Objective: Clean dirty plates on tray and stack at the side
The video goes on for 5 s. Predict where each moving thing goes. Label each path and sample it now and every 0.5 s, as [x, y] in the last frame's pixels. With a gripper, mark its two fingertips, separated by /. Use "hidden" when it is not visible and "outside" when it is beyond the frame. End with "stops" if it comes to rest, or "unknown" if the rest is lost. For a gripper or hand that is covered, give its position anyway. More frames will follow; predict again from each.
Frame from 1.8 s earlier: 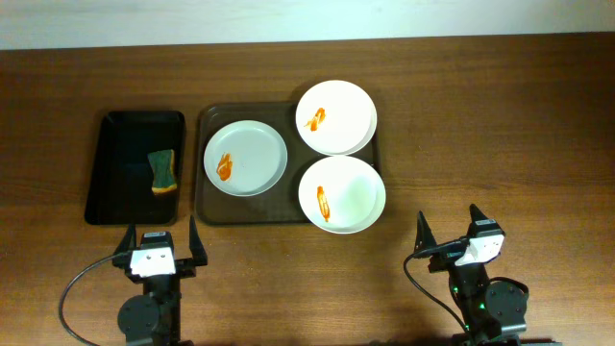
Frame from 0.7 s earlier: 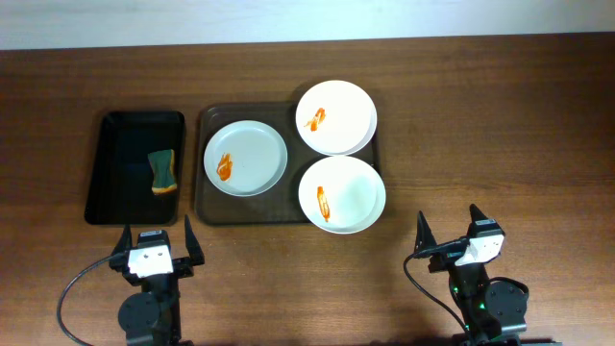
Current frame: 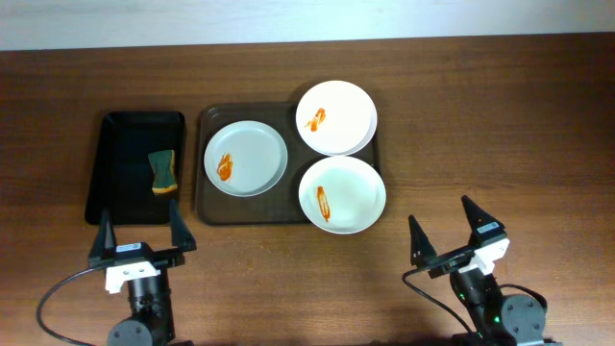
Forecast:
green and yellow sponge: [162, 171] [162, 171] [162, 171] [162, 171] [162, 171] [164, 172] [163, 156] [183, 136] [204, 145] [217, 168] [219, 171]
robot's left gripper: [108, 211]/[168, 201] [91, 114]/[156, 111] [140, 131]/[188, 123] [115, 98]/[167, 88] [120, 120]/[168, 111] [154, 173]/[179, 165] [163, 160]/[163, 160] [161, 144]/[161, 144] [233, 163]/[233, 163] [232, 146]/[232, 146] [256, 158]/[256, 158]
robot's right gripper: [412, 215]/[462, 196] [391, 126]/[437, 107] [314, 127]/[353, 116] [271, 153]/[289, 151] [283, 154]/[284, 154] [282, 157]/[283, 157] [279, 160]/[279, 160] [286, 157]/[286, 157] stops

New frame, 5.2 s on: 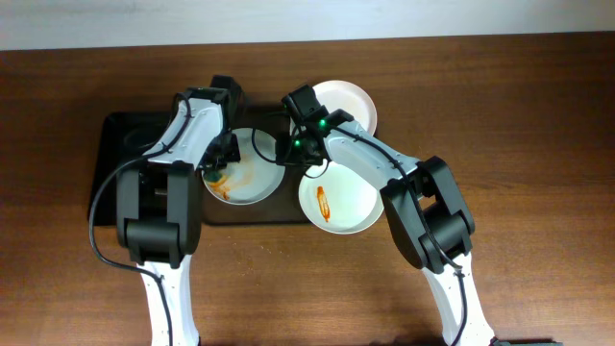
green and yellow sponge: [217, 166] [237, 158] [232, 156] [215, 135] [185, 100] [172, 127] [159, 155] [153, 158] [161, 145] [183, 136] [211, 132]
pale blue plate: [244, 166] [245, 166] [245, 166] [252, 163] [273, 153] [301, 130] [330, 107] [395, 124] [449, 151] stops
pale green plate: [342, 194] [342, 194] [342, 194] [342, 194] [342, 194] [342, 194] [342, 194] [342, 194] [342, 196] [341, 199] [300, 178]
robot's left gripper: [212, 174]/[212, 174] [234, 160]/[234, 160] [259, 187]/[259, 187] [217, 163]/[217, 163] [182, 102]/[182, 102] [156, 180]/[156, 180] [155, 175]/[155, 175] [151, 155]/[151, 155] [174, 139]/[174, 139] [193, 131]/[193, 131] [203, 130]/[203, 130]
robot's right gripper: [283, 159]/[283, 159] [285, 158]/[286, 158] [284, 159]/[284, 159] [287, 161]/[287, 161] [310, 137]/[310, 137] [299, 105]/[299, 105] [348, 96]/[348, 96] [486, 145]/[487, 145] [444, 142]/[464, 151] [381, 209]/[391, 211] [319, 169]/[319, 169]

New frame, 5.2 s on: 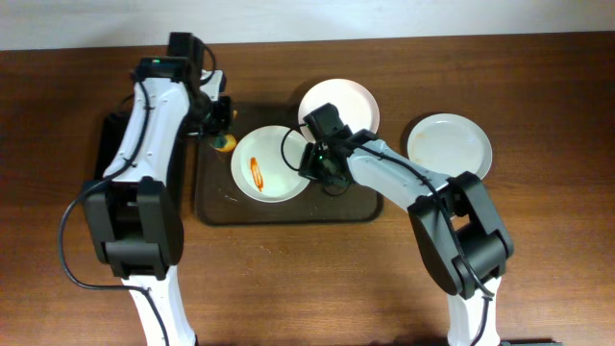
green and yellow sponge: [224, 132] [222, 132] [222, 133] [221, 141] [247, 155] [245, 158] [251, 169] [262, 172] [244, 183] [255, 177] [259, 178]
pale green plate: [272, 163] [272, 172] [255, 180] [256, 167] [257, 165] [257, 166] [257, 166] [256, 168] [256, 170] [255, 174] [252, 179]
robot's left gripper: [226, 131]/[226, 131] [223, 130]/[223, 130] [223, 131]/[223, 131] [224, 142]/[224, 142] [250, 181]/[250, 181] [245, 139]/[245, 139] [262, 165]/[262, 165] [259, 187]/[259, 187] [231, 178]/[231, 178] [228, 168]/[228, 168] [238, 160]/[238, 160]
robot's right gripper: [310, 173]/[311, 173] [310, 170]/[310, 170] [287, 169]/[295, 166] [296, 170]/[296, 170] [296, 170]/[296, 170] [296, 170]/[296, 170] [296, 170]/[296, 170] [295, 170]/[296, 171] [294, 181]/[294, 181] stops

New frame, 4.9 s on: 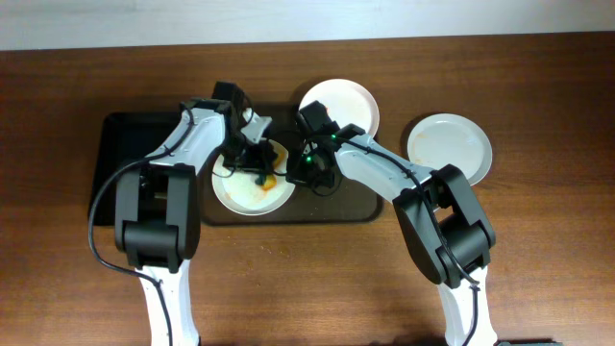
green and yellow sponge: [270, 170] [231, 179] [194, 129] [170, 132] [170, 132] [170, 132] [170, 132] [185, 130] [200, 128] [240, 141] [247, 146]
pale green plate: [254, 176] [249, 183] [262, 166] [276, 137] [313, 127] [378, 137] [443, 146] stops
pale pink plate: [338, 116] [338, 116] [338, 116] [338, 116] [338, 116] [338, 116] [338, 116] [323, 135] [306, 156] [295, 166] [288, 166]
robot's left gripper: [271, 170]/[271, 170] [249, 186]/[249, 186] [177, 130]/[177, 130] [173, 131]/[173, 131] [173, 131]/[173, 131] [173, 130]/[173, 130] [173, 130]/[173, 130] [173, 131]/[173, 131] [174, 130]/[174, 130] [245, 141]/[245, 141] [263, 156]/[263, 156]
robot's right gripper: [293, 181]/[293, 181] [290, 183]/[290, 183] [296, 157]/[296, 156] [309, 128]/[310, 128] [309, 127]/[309, 127] [483, 141]/[484, 141] [444, 128]/[473, 141] [358, 144]/[369, 149] [325, 165]/[349, 167] [338, 156]/[352, 158] [320, 154]/[334, 156]

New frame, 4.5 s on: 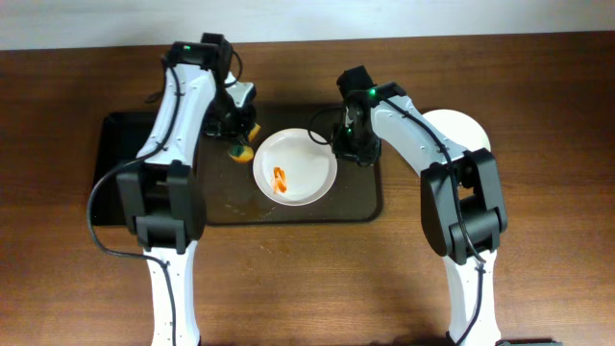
green and yellow sponge: [244, 143] [247, 146] [250, 148] [254, 151] [255, 152] [256, 153] [273, 146] [283, 151] [266, 140] [294, 140] [262, 170]
pale pink plate: [295, 166] [288, 166] [281, 166] [274, 166] [276, 160] [279, 153] [280, 152] [280, 152] [280, 152] [274, 154] [261, 163]
robot's left gripper: [250, 144]/[250, 144] [263, 156]/[263, 156] [256, 152]/[256, 152] [257, 152]/[257, 152] [262, 154]/[262, 154] [267, 148]/[267, 148] [273, 148]/[273, 148] [274, 143]/[274, 143] [265, 144]/[265, 144] [296, 142]/[296, 142] [268, 173]/[268, 173]
robot's right gripper: [338, 157]/[349, 158] [319, 153]/[334, 155] [307, 157]/[313, 156] [316, 168]/[316, 168] [319, 156]/[319, 156] [319, 156]/[319, 156] [319, 156]/[319, 156] [319, 156]/[319, 156] [317, 155]/[317, 155] [312, 155]/[312, 155] [302, 160]/[303, 160]

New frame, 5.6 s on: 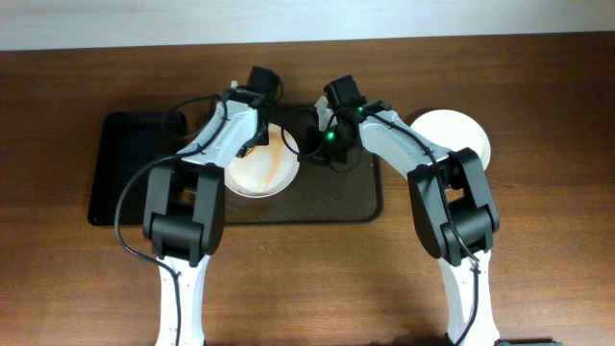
green and yellow sponge: [244, 140] [225, 131] [219, 151] [212, 136] [213, 135] [213, 135] [209, 135] [190, 148] [170, 161] [155, 171] [155, 171]
pale pink plate: [259, 160] [251, 157] [258, 153] [309, 132] [335, 125] [352, 122] [427, 119] [435, 129] [442, 138] [448, 146] [448, 146]
robot's left gripper: [237, 144]/[237, 144] [226, 144]/[226, 144] [215, 139]/[218, 138] [206, 134]/[212, 132] [207, 133]/[212, 132] [207, 133]/[212, 131] [207, 129]/[213, 127] [159, 124]/[163, 122] [123, 180]/[163, 160] [107, 101]/[160, 84] [108, 101]/[160, 85]
robot's right gripper: [301, 160]/[301, 160] [287, 152]/[307, 156] [289, 153]/[293, 154] [351, 128]/[352, 128] [358, 107]/[359, 107] [362, 106]/[362, 106] [492, 141]/[493, 142] [435, 138]/[464, 152] [395, 135]/[437, 146] [477, 93]/[543, 102] [464, 156]/[527, 153]

